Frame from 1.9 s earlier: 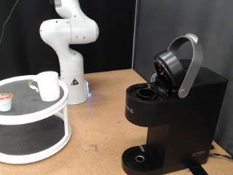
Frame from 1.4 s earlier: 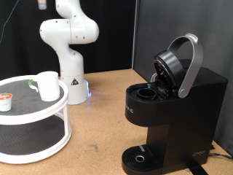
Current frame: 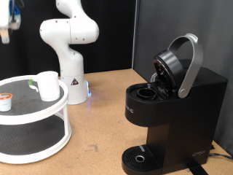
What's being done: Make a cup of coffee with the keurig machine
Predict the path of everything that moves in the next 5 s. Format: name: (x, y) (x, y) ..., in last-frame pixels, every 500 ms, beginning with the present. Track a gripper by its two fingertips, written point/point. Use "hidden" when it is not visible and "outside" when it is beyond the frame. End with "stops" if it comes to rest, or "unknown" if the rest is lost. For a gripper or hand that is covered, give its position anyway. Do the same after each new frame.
white coffee pod with orange top: (5, 102) (5, 102) (5, 102) (5, 102) (5, 102) (5, 102) (5, 102) (5, 102) (4, 101) (7, 91) (14, 81)
white robot gripper: (6, 43)/(9, 34) (3, 61)/(6, 50) (1, 78)/(4, 67) (2, 88)/(5, 76) (4, 98)/(6, 86) (5, 104)/(7, 93) (6, 105)/(7, 96) (6, 105)/(7, 99) (6, 102)/(7, 97) (8, 92)/(9, 86) (16, 81)/(16, 76)

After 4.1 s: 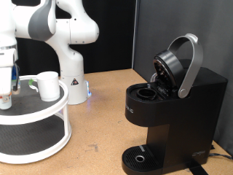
white coffee pod with orange top: (4, 100) (7, 89) (20, 80) (44, 76) (65, 67) (94, 55) (111, 46) (121, 45) (139, 57) (140, 68) (141, 78)
white robot gripper: (6, 101)/(7, 96) (9, 89)/(9, 84) (21, 81)/(22, 75) (44, 75)/(45, 71) (64, 65)/(65, 61) (93, 52)/(93, 48) (112, 43)/(111, 40) (122, 42)/(120, 39) (143, 56)/(139, 52) (145, 67)/(141, 64) (147, 78)/(142, 74)

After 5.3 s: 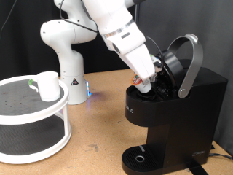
white coffee pod with orange top: (141, 83) (142, 87) (144, 89) (145, 90) stops
white robot gripper: (147, 83)/(143, 78) (148, 87)/(143, 83) (151, 88)/(143, 81) (154, 88)/(143, 79) (155, 84)/(143, 74) (151, 75)/(139, 66) (147, 51)/(136, 44) (155, 35)/(142, 30) (164, 20)/(148, 16) (175, 10)/(157, 8) (193, 7)/(173, 5)

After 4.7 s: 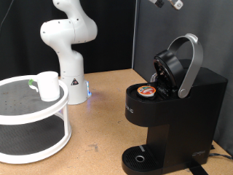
white robot gripper: (180, 7)/(161, 6) (202, 6)/(181, 5) (221, 7)/(198, 5) (222, 15)/(203, 13) (217, 25)/(207, 24) (211, 34)/(208, 33) (203, 35)/(199, 34) (191, 33)/(188, 32) (179, 34)/(175, 33) (187, 35)/(183, 35) (195, 36)/(191, 36)

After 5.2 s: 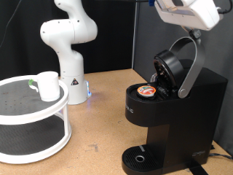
black Keurig lid with silver handle: (179, 67) (178, 66) (178, 66) (177, 66) (176, 66) (172, 67) (166, 69) (162, 74) (158, 79) (155, 83) (155, 86)
white robot gripper: (198, 36)/(194, 36) (204, 31)/(200, 31) (202, 34)/(199, 34) (199, 37)/(195, 36) (195, 36)/(192, 36) (186, 35)/(182, 35) (170, 38)/(167, 37) (154, 47)/(151, 46) (142, 58)/(139, 56) (133, 70)/(131, 68) (130, 80)/(128, 78)

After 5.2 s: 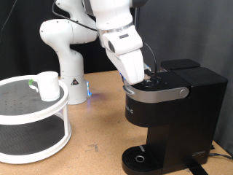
white robot gripper: (129, 84)/(127, 82) (134, 82)/(131, 80) (145, 58)/(142, 56) (145, 53)/(142, 52) (135, 51)/(133, 50) (123, 49)/(121, 47) (107, 42)/(105, 40) (91, 35)/(90, 33) (75, 28)/(73, 27) (61, 25)/(60, 24) (56, 27)/(55, 26)

